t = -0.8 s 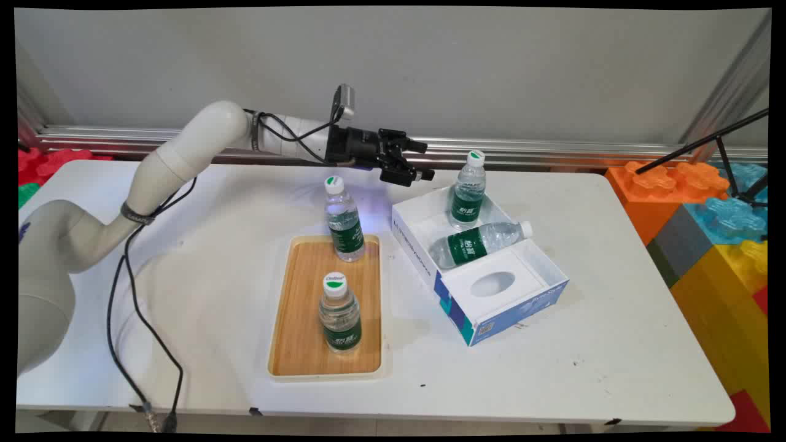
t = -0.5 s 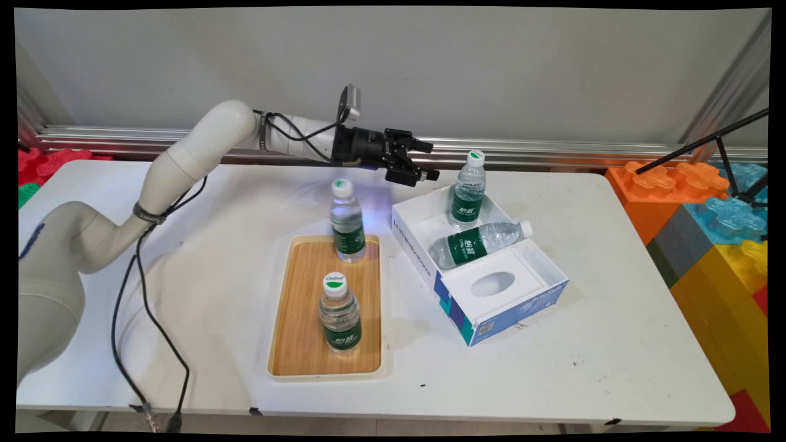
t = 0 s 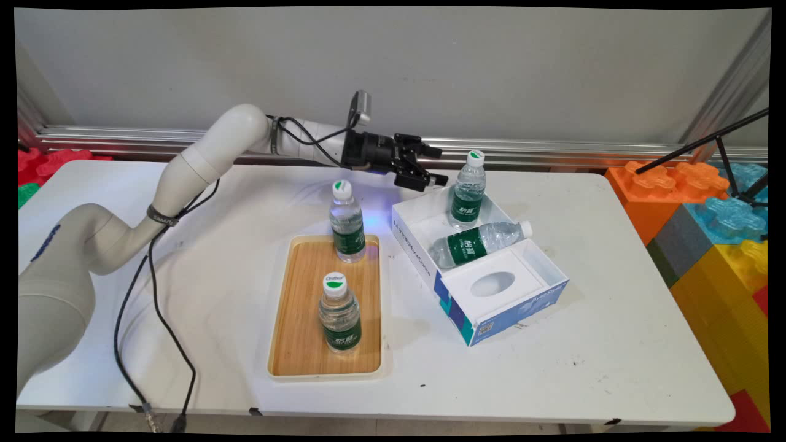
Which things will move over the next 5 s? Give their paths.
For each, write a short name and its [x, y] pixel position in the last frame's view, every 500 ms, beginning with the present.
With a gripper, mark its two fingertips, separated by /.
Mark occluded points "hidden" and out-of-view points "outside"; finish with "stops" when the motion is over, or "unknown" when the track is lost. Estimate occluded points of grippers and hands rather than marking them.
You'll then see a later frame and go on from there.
water bottle with green label: [468, 192] [468, 192] [468, 192] [468, 192] [469, 192] [468, 190] [468, 183] [467, 168] [457, 148] [446, 128] [416, 129]
black robot gripper: [446, 180]/[441, 152] [457, 194]/[452, 166] [465, 200]/[460, 171] [471, 201]/[466, 171] [474, 197]/[470, 174] [476, 192]/[472, 175] [475, 184]/[471, 167] [473, 170]/[469, 153] [463, 148]/[459, 132] [453, 127]/[449, 111] [421, 129]/[419, 112]

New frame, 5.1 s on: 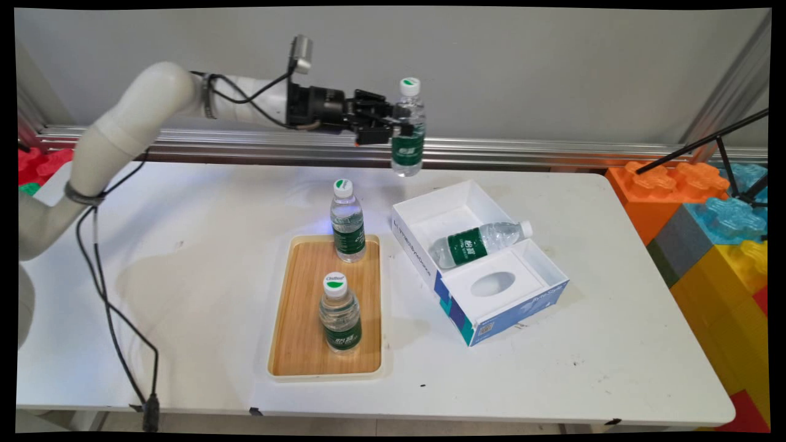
water bottle with green label: [408, 130] [378, 134] [351, 141] [326, 152] [309, 166] [300, 181] [300, 195] [298, 210] [298, 217] stops
black robot gripper: [413, 130]/[410, 113] [383, 134]/[382, 117] [354, 141]/[354, 123] [329, 153]/[330, 134] [311, 167]/[313, 147] [302, 183]/[305, 163] [302, 196]/[305, 177] [300, 210]/[303, 191] [301, 217]/[303, 198] [302, 221]/[305, 201] [303, 223]/[306, 204]

